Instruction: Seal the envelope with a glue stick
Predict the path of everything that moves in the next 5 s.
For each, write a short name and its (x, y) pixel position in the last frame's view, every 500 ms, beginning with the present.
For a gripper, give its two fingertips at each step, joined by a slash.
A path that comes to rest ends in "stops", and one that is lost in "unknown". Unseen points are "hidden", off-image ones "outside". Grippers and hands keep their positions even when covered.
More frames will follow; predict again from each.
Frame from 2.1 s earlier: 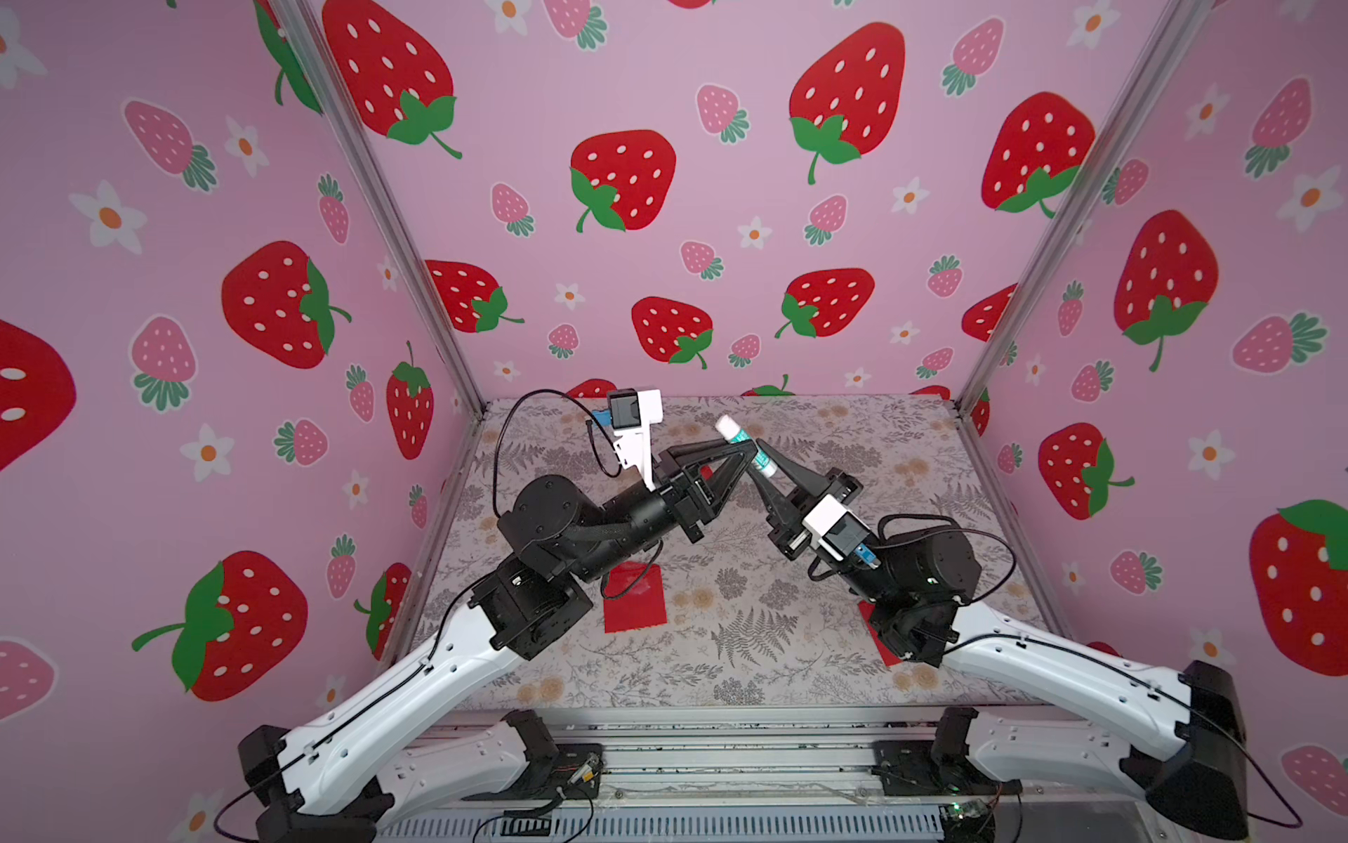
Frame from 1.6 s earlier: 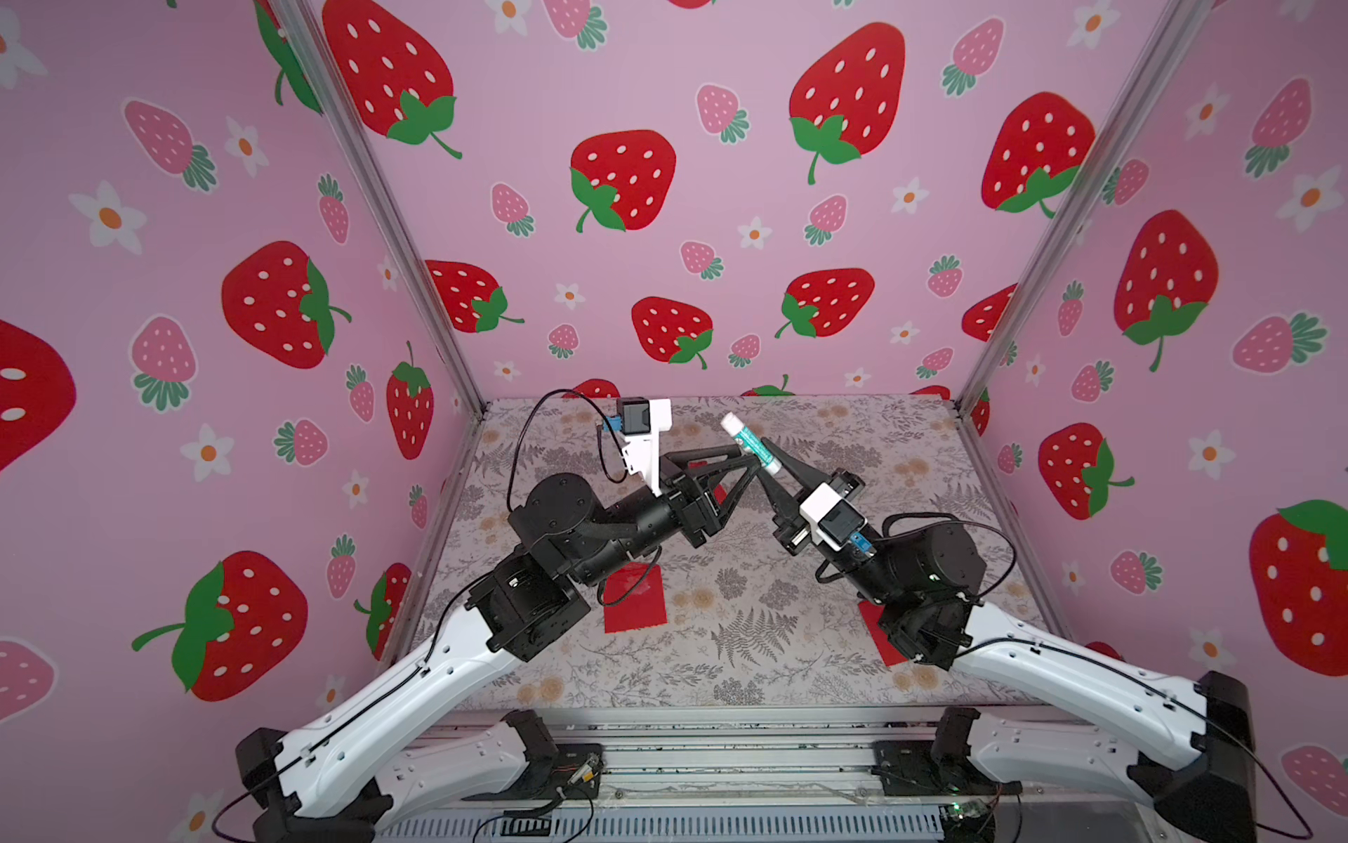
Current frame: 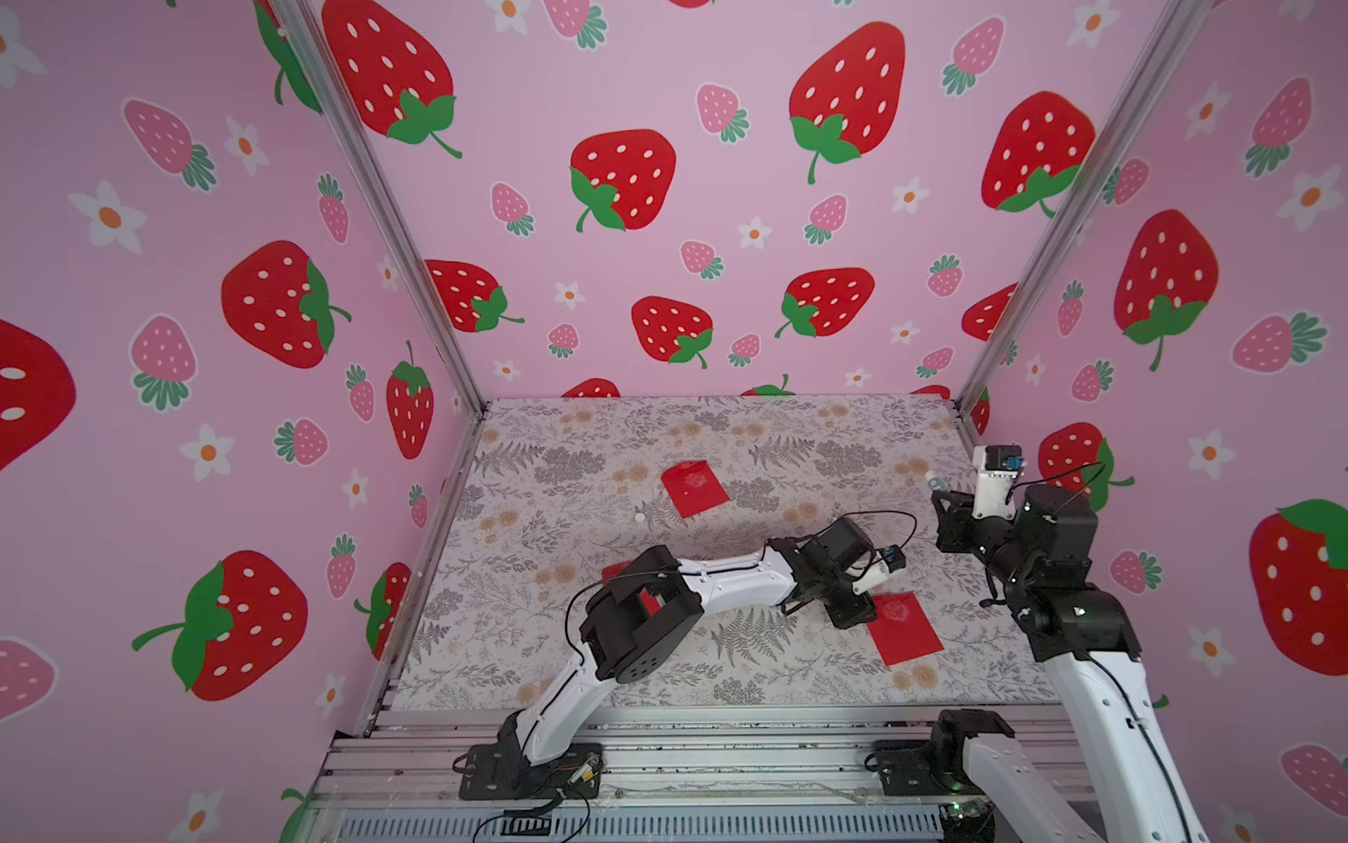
glue stick: (941, 491) (937, 491) (935, 497) (891, 526) (865, 555) (894, 552) (923, 549) (908, 555) (882, 563) (855, 571) (840, 579)
red envelope: (899, 628) (899, 628) (899, 628) (880, 639) (880, 639) (880, 639) (880, 639) (861, 633) (837, 626) (813, 620) (816, 621)
robot's left gripper: (865, 598)/(877, 620) (872, 596)/(880, 612) (869, 604)/(871, 608) (823, 609)/(824, 610) (801, 609)/(808, 617) (851, 596)/(858, 613) (853, 609)/(856, 615) (846, 611)/(846, 612) (801, 604)/(801, 605) (780, 607)/(781, 607) (785, 608)/(786, 609)
robot's right gripper: (936, 493)/(946, 493) (935, 494)/(945, 495) (933, 500)/(943, 500) (894, 520)/(902, 522) (867, 555)/(875, 558) (923, 546)/(931, 550) (922, 545)/(930, 549) (923, 542)/(931, 546) (921, 548)/(930, 553) (851, 577)/(860, 579) (827, 601)/(836, 602)

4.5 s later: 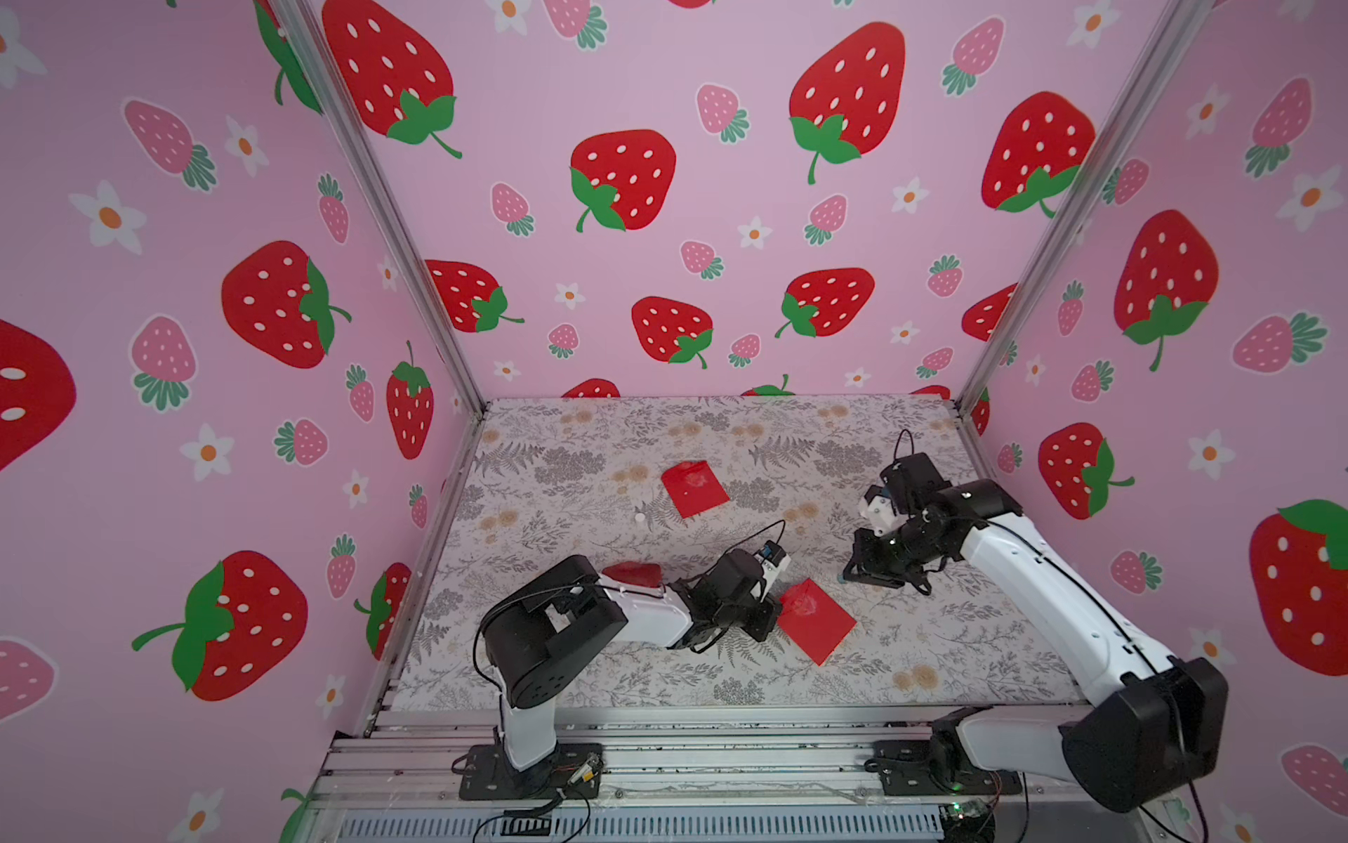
glue stick: (855, 571) (840, 579) (826, 587) (811, 594) stops
robot's right gripper: (851, 577)/(860, 579) (827, 601)/(836, 602) (820, 607)/(830, 607) (806, 610)/(815, 610) (827, 612)/(837, 612) (815, 613)/(825, 613) (807, 605)/(816, 607) (827, 605)/(836, 605) (807, 605)/(816, 607) (821, 601)/(831, 601) (823, 602)/(832, 602)

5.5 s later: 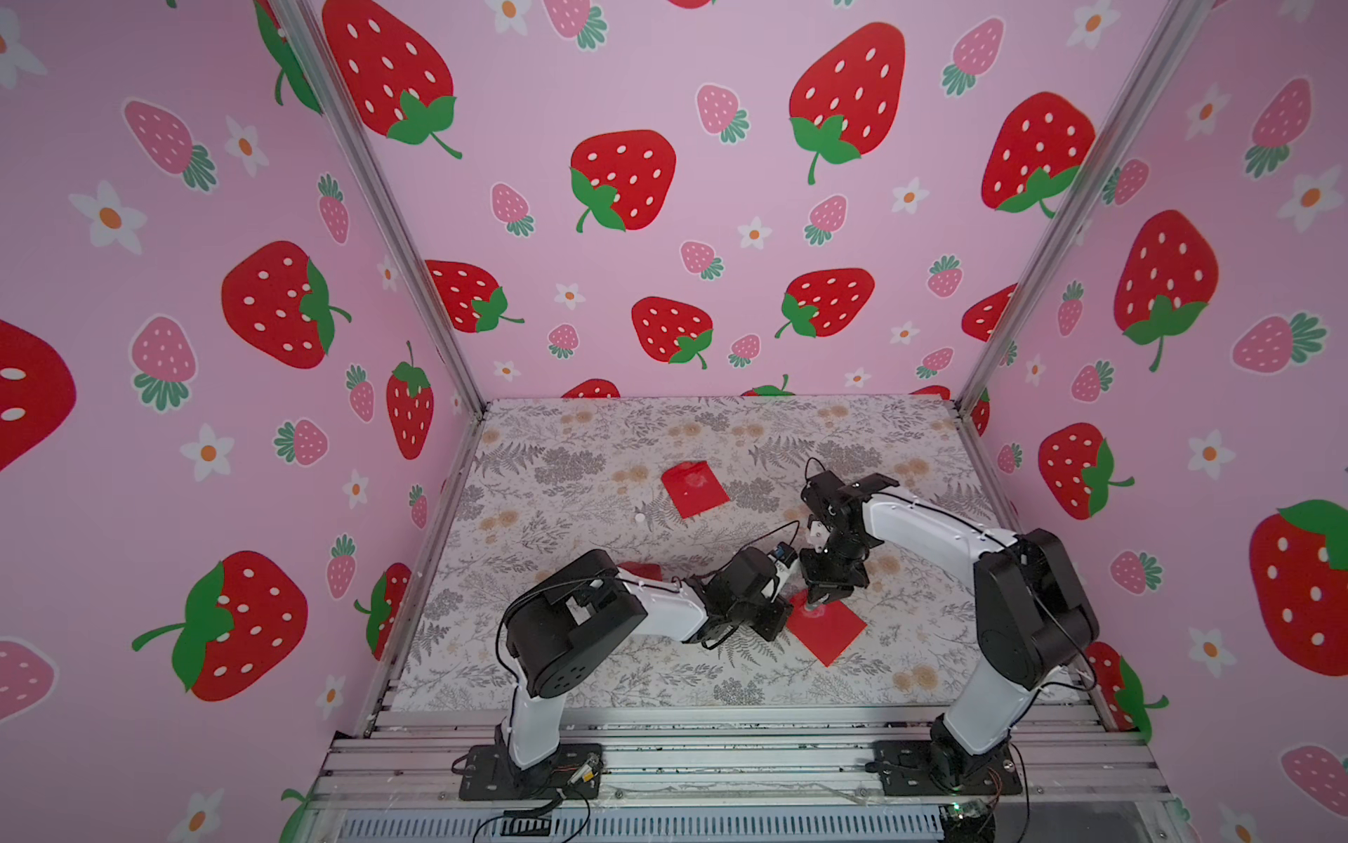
glue stick: (815, 592) (821, 590) (815, 593) (821, 595) (828, 596) (815, 596) (864, 563) (872, 569) stops
red envelope: (821, 624) (821, 624) (822, 624) (823, 625) (823, 626) (823, 626) (798, 615) stops
robot's left gripper: (789, 609)/(790, 610) (789, 610)/(790, 610) (789, 609)/(790, 610) (789, 609)/(790, 610) (789, 609)/(790, 610) (789, 609)/(790, 610) (764, 605)/(765, 606) (756, 602)/(766, 609) (767, 590)/(775, 597) stops
robot's right gripper: (807, 599)/(816, 600) (827, 597)/(837, 597) (826, 603)/(835, 603) (818, 608)/(827, 609) (842, 611)/(852, 611) (816, 610)/(825, 611) (855, 569)/(863, 572) stops

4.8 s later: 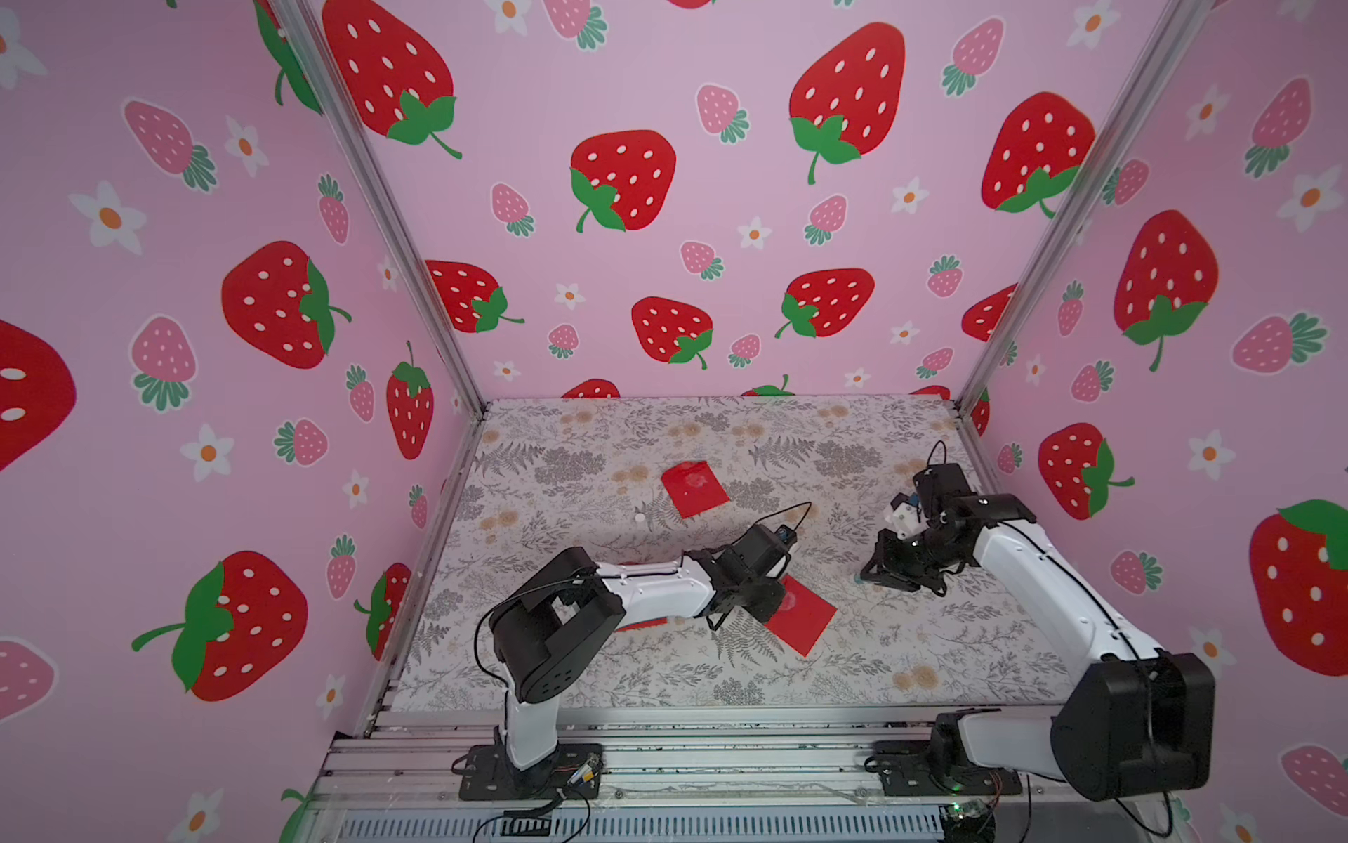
robot's left gripper: (768, 588)/(775, 594) (774, 584)/(779, 588) (770, 581)/(772, 583) (743, 581)/(745, 582) (748, 588)/(750, 590) (754, 592)/(756, 593) (760, 590)/(762, 591) (769, 602)/(771, 604) (772, 589)/(779, 594) (779, 600)/(782, 602) (785, 600)/(790, 604)

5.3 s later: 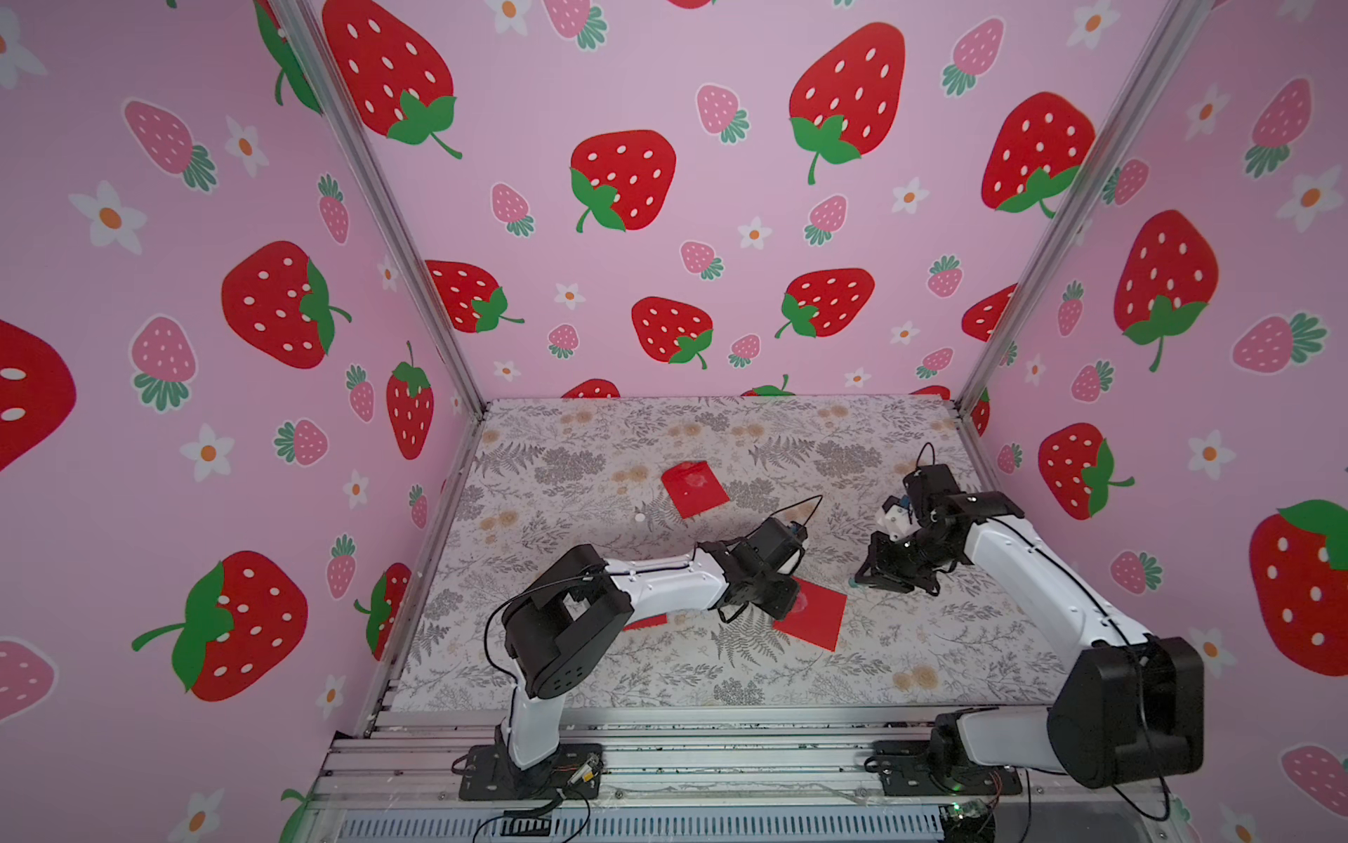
red envelope: (809, 613) (809, 613) (804, 615) (771, 606) (737, 596) (744, 598) stops
robot's left gripper: (784, 592)/(790, 597) (787, 588)/(793, 591) (786, 593)/(788, 594) (737, 575)/(738, 576) (720, 586)/(722, 587) (730, 588)/(738, 593) stops

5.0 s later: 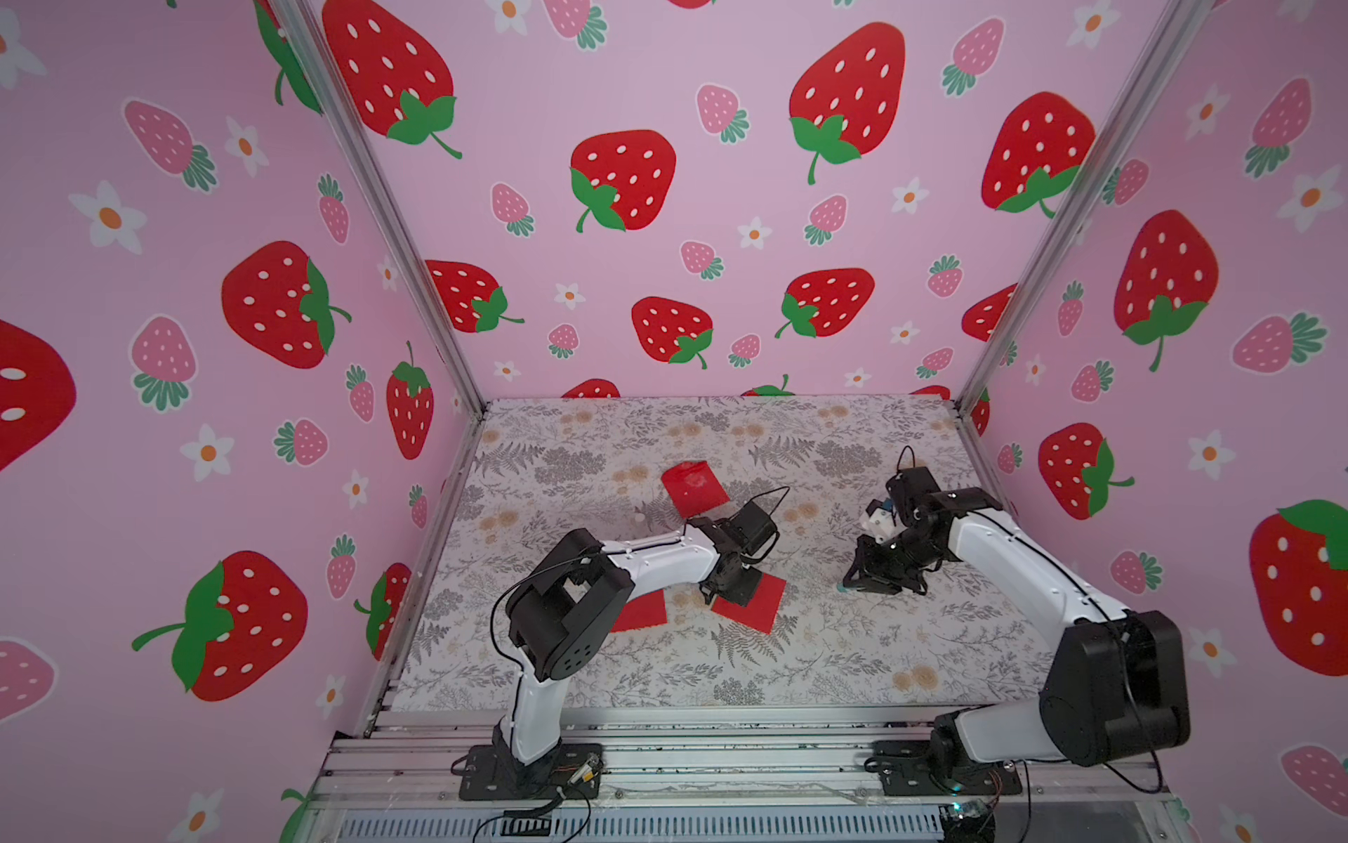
red envelope: (750, 596) (750, 596) (750, 597) (744, 604) (739, 611) stops
robot's left gripper: (731, 590)/(736, 593) (728, 592)/(734, 597) (729, 588)/(736, 593) (725, 594)/(732, 598) (716, 605)/(725, 611) (711, 605)/(720, 610) (708, 612)/(717, 617) (708, 611)/(717, 618) (710, 600)/(719, 605) stops

